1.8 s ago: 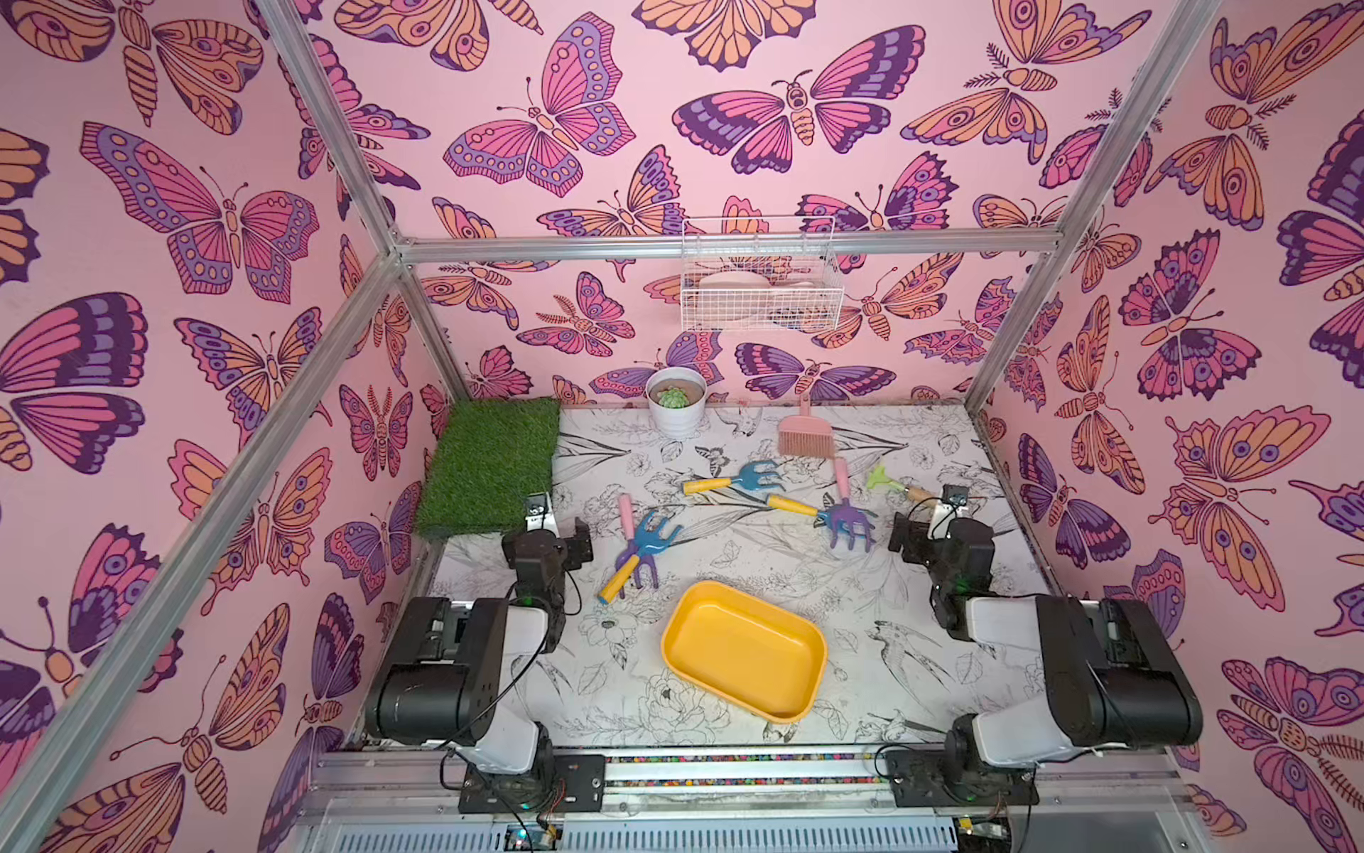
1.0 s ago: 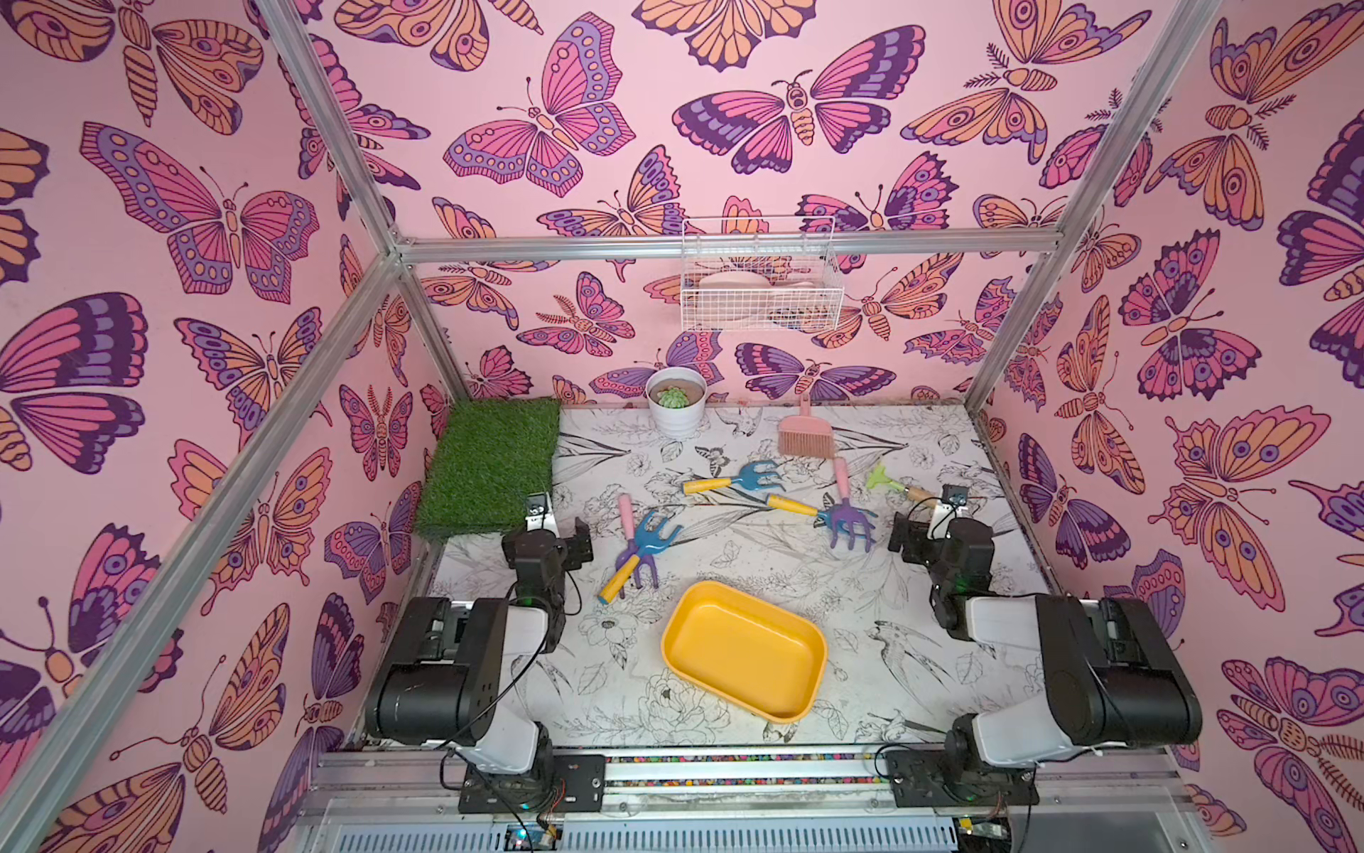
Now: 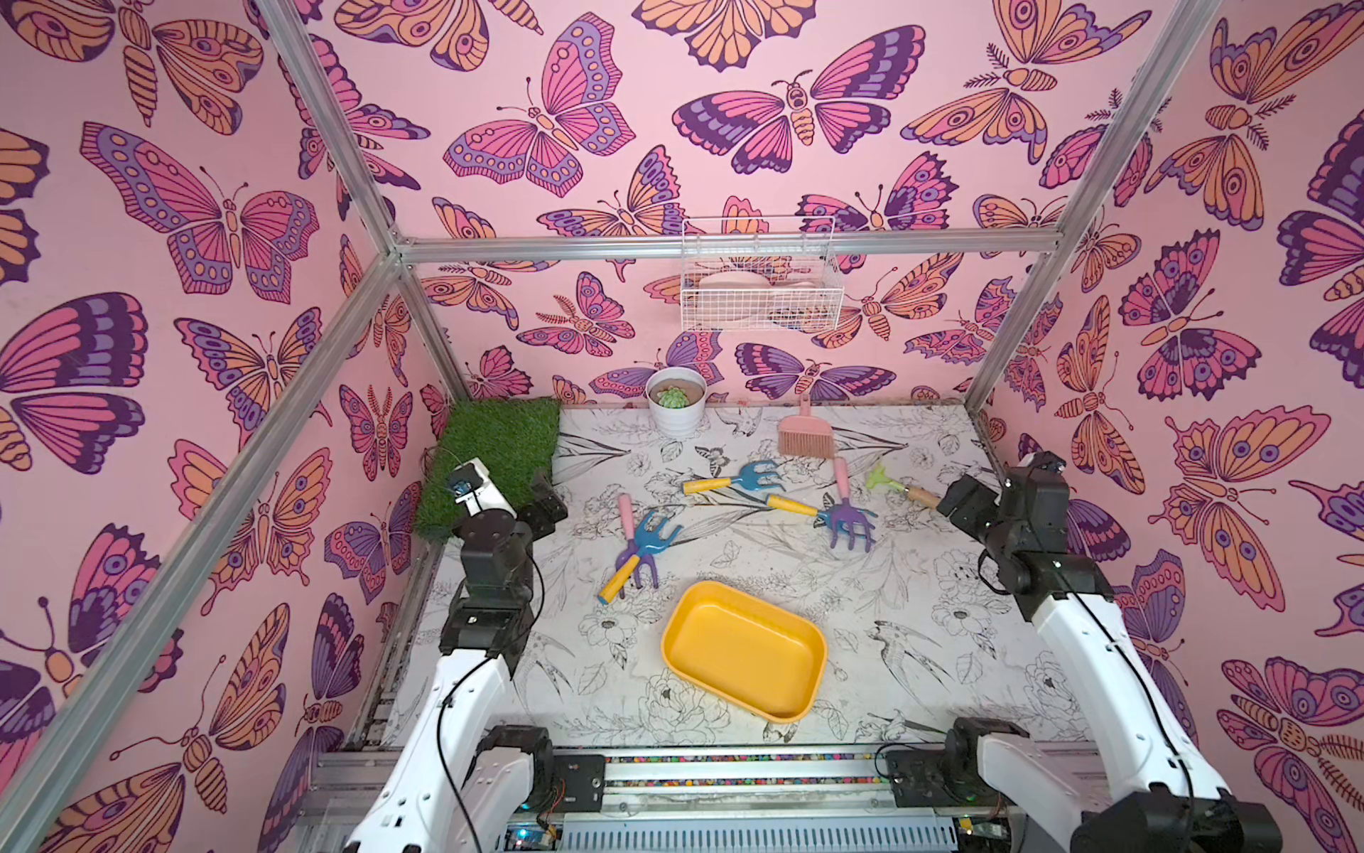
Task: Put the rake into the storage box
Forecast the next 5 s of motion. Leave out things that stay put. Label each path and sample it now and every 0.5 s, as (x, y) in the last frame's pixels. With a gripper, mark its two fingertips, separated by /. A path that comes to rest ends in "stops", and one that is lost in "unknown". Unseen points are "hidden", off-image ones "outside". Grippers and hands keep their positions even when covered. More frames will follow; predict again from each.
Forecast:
yellow storage box: (744, 650) (744, 650) (744, 650) (744, 650) (745, 647) (733, 632) (738, 612) (747, 595) (755, 589) stops
left gripper: (560, 508)/(543, 495) (611, 580)/(594, 566) (641, 634)/(626, 618) (651, 657)/(636, 640) (653, 654)/(638, 638) (652, 645)/(637, 632) (649, 620)/(634, 605) (649, 593)/(634, 578) (650, 574)/(635, 560) (646, 558)/(631, 542) (639, 548)/(625, 530)
right gripper: (942, 503)/(957, 486) (849, 551)/(864, 537) (789, 590)/(802, 576) (766, 608)/(777, 594) (760, 607)/(768, 596) (761, 603)/(768, 594) (770, 590)/(778, 584) (783, 578)/(792, 575) (791, 563)/(808, 561) (820, 522)/(844, 521) (836, 487)/(861, 487)

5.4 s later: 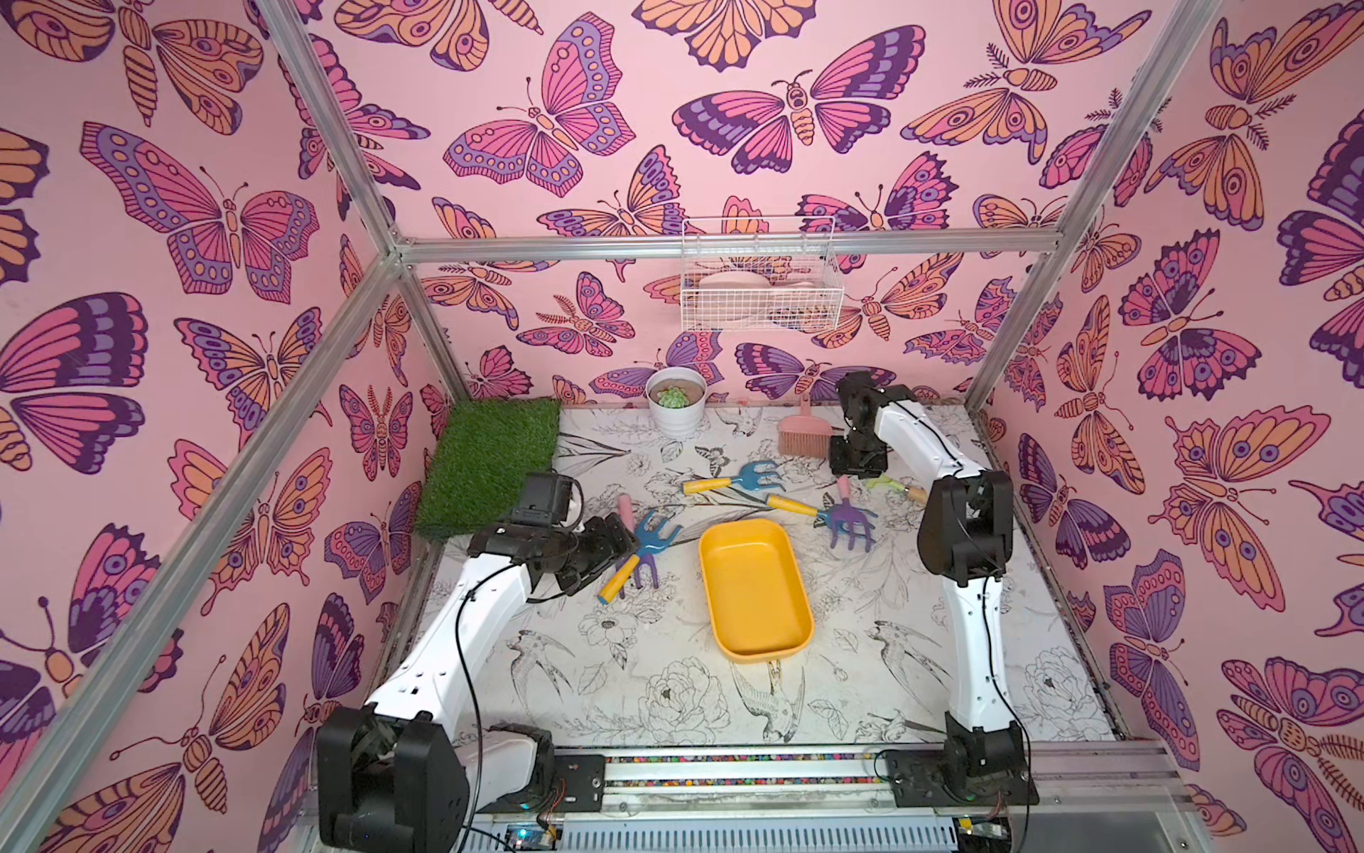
purple rake with pink handle: (846, 508) (846, 508) (851, 506) (833, 520) (788, 548) (751, 570) (752, 578) (752, 598) stops
left gripper: (633, 546)/(620, 527) (633, 546)/(620, 527) (634, 545)/(620, 526) (634, 546)/(619, 528) (631, 556)/(616, 539) (629, 569)/(614, 552) (629, 569)/(614, 552) (629, 569)/(614, 552) (629, 564)/(614, 548) (633, 561)/(614, 548) (637, 572)/(610, 565)
right gripper: (833, 473)/(859, 473) (833, 484)/(852, 484) (842, 481)/(855, 481) (823, 491)/(836, 491) (777, 519)/(790, 519) (738, 542)/(751, 542) (738, 549)/(753, 548) (731, 555)/(755, 554) (742, 535)/(767, 535) (784, 533)/(809, 533) (795, 550)/(818, 550)

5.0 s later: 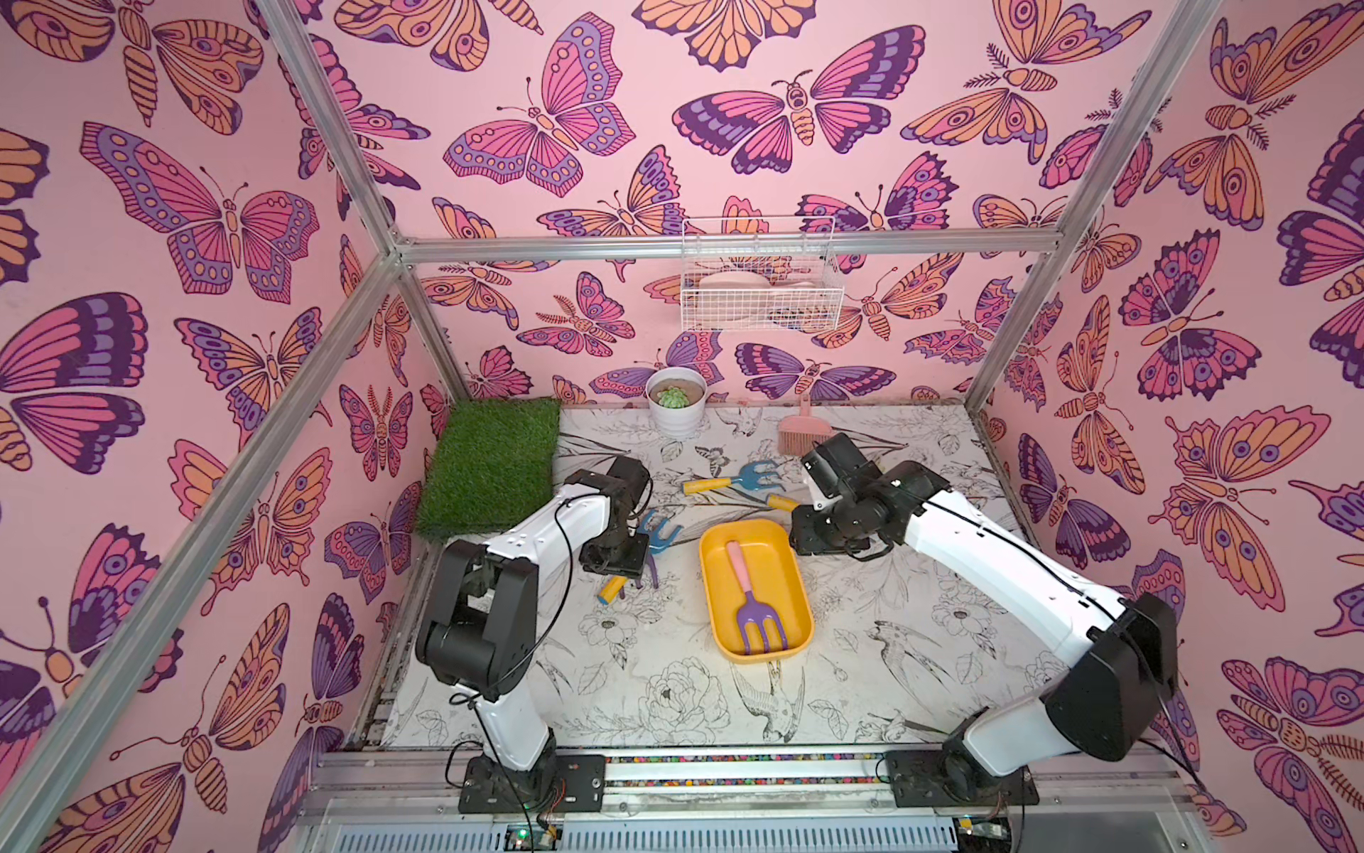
blue rake with yellow handle: (641, 552) (641, 554) (635, 554) (638, 552) (650, 552) (699, 578) (731, 588) stops
left gripper: (637, 572)/(610, 565) (632, 583)/(609, 572) (628, 584)/(613, 577) (634, 584)/(622, 580) (651, 588)/(638, 586) (703, 613)/(690, 613) (736, 620)/(723, 620) (747, 613)/(726, 613) (712, 585)/(685, 585) (651, 550)/(625, 551) (630, 535)/(600, 539)
right gripper: (795, 550)/(818, 550) (790, 550)/(814, 550) (789, 550)/(812, 550) (791, 553)/(815, 553) (797, 558)/(820, 558) (809, 571)/(830, 571) (818, 579)/(839, 579) (821, 582)/(842, 582) (815, 574)/(836, 574) (804, 561)/(825, 561) (790, 559)/(812, 561)

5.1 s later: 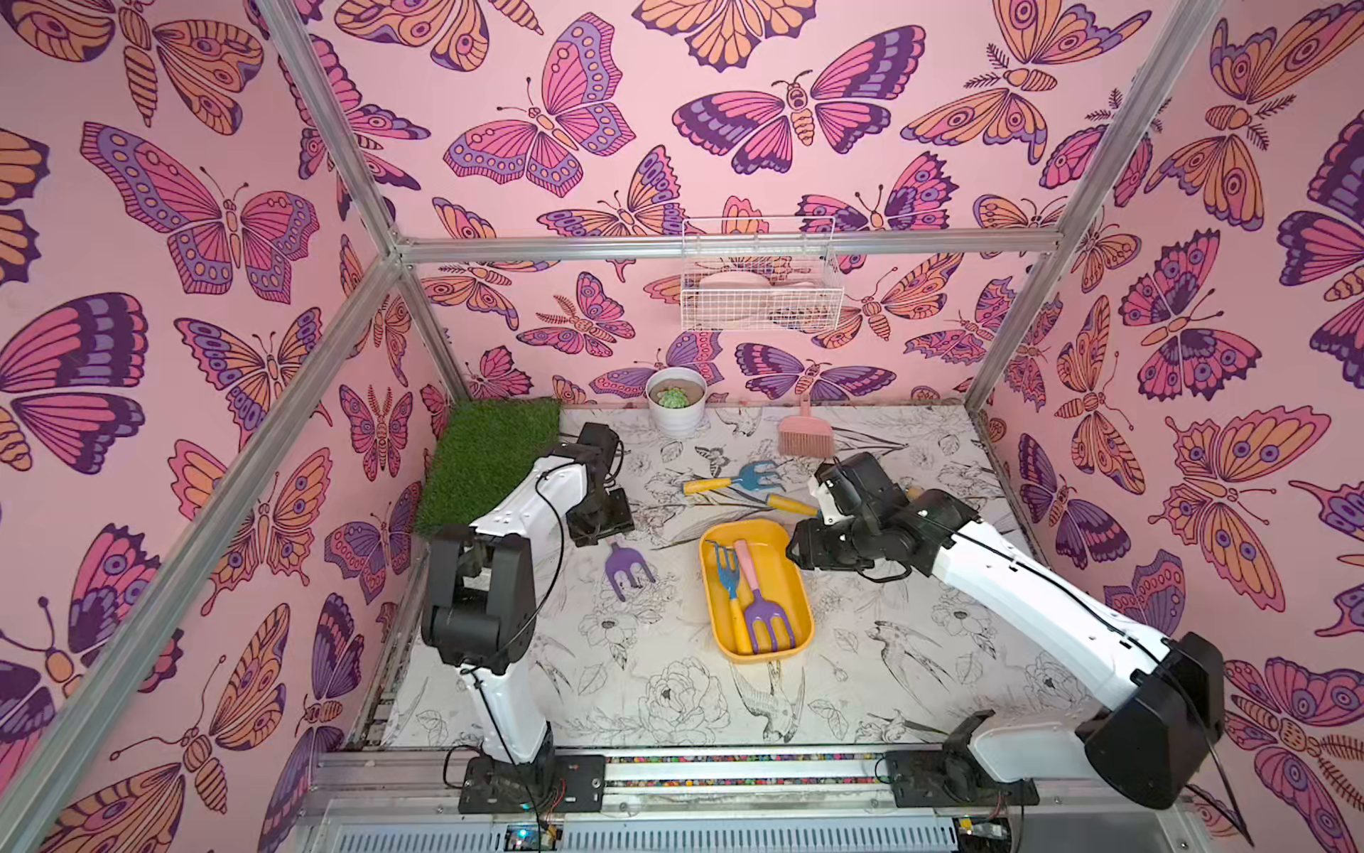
purple rake with pink handle: (618, 550) (618, 550) (614, 554) (615, 559) (651, 577) (702, 596) (745, 602) (763, 597) stops
left gripper: (627, 533)/(597, 537) (619, 532)/(597, 536) (615, 533)/(599, 536) (619, 536)/(606, 538) (655, 550)/(642, 552) (706, 566)/(693, 568) (749, 572)/(737, 574) (769, 567)/(751, 570) (777, 556)/(748, 560) (742, 558)/(717, 556) (689, 572)/(670, 561)
right gripper: (789, 559)/(810, 561) (781, 554)/(802, 556) (778, 552)/(799, 554) (781, 553)/(802, 556) (795, 556)/(816, 558) (819, 562)/(840, 564) (838, 569)/(860, 571) (841, 572)/(863, 575) (848, 568)/(870, 570) (854, 542)/(874, 547) (857, 510)/(875, 519)

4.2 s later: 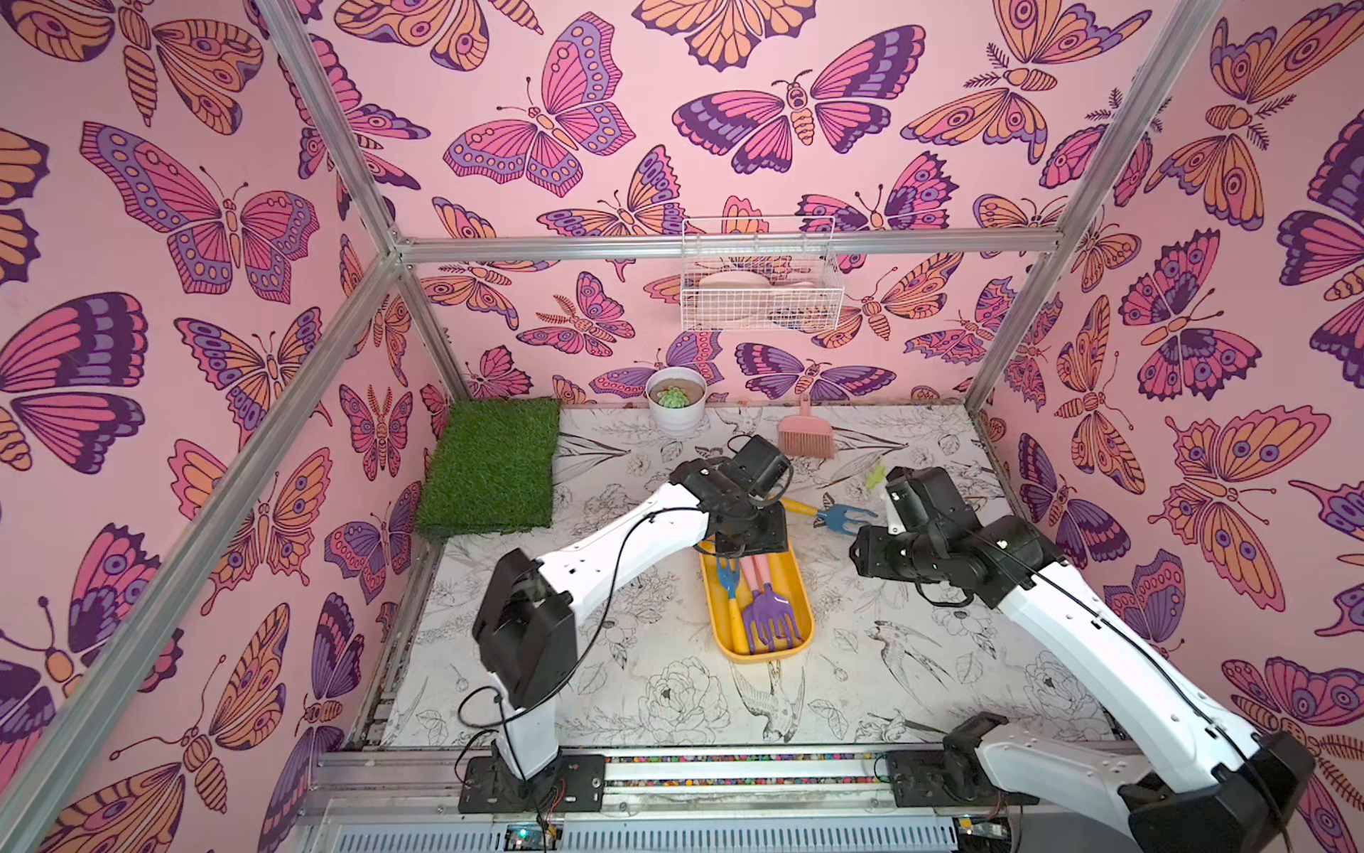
green rake with wooden handle: (904, 488) (904, 488) (904, 488) (904, 488) (904, 488) (904, 488) (904, 488) (905, 495) (902, 487) (883, 482) (813, 519)
left gripper: (778, 548)/(748, 552) (725, 562)/(701, 558) (671, 576)/(654, 563) (652, 574)/(637, 557) (661, 565)/(646, 549) (666, 561)/(651, 546) (667, 561)/(652, 546) (669, 559)/(654, 544) (669, 557)/(654, 542) (669, 562)/(654, 547) (674, 573)/(659, 557)
right gripper: (852, 563)/(874, 565) (855, 531)/(875, 538) (858, 499)/(876, 510) (893, 467)/(910, 484) (914, 467)/(930, 487) (922, 475)/(933, 497) (922, 485)/(929, 505) (925, 490)/(928, 502) (922, 480)/(924, 491) (899, 466)/(904, 476) (813, 492)/(824, 496)

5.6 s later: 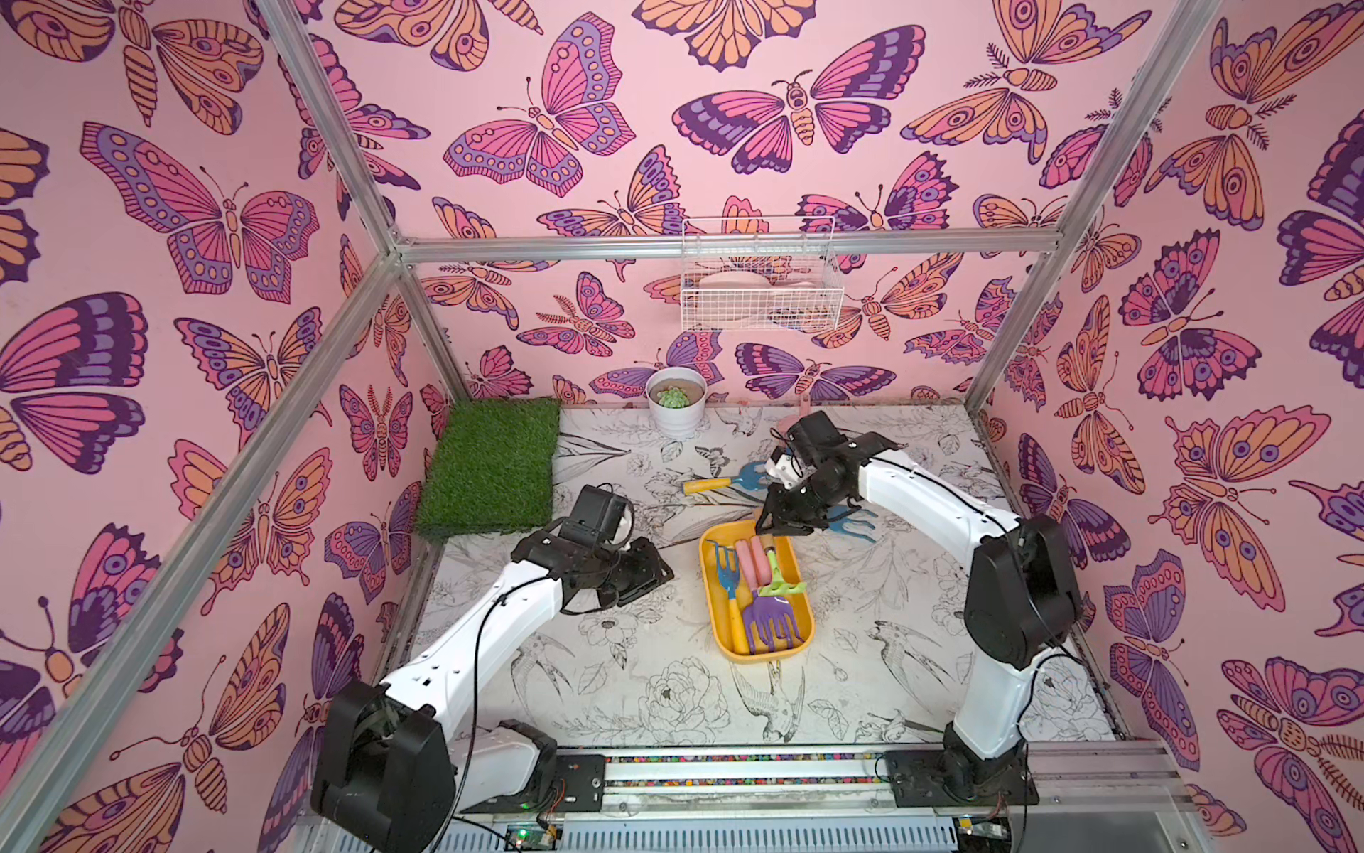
green rake with wooden handle: (776, 563) (776, 574) (776, 589) (774, 603) stops
right gripper: (761, 531)/(774, 531) (761, 542)/(774, 542) (757, 548)/(780, 548) (767, 505)/(791, 508) (797, 501)/(821, 499) (799, 513)/(818, 500) (792, 511)/(808, 498) (794, 510)/(805, 499) (806, 520)/(816, 514) (810, 517)/(822, 513) (804, 501)/(817, 499)

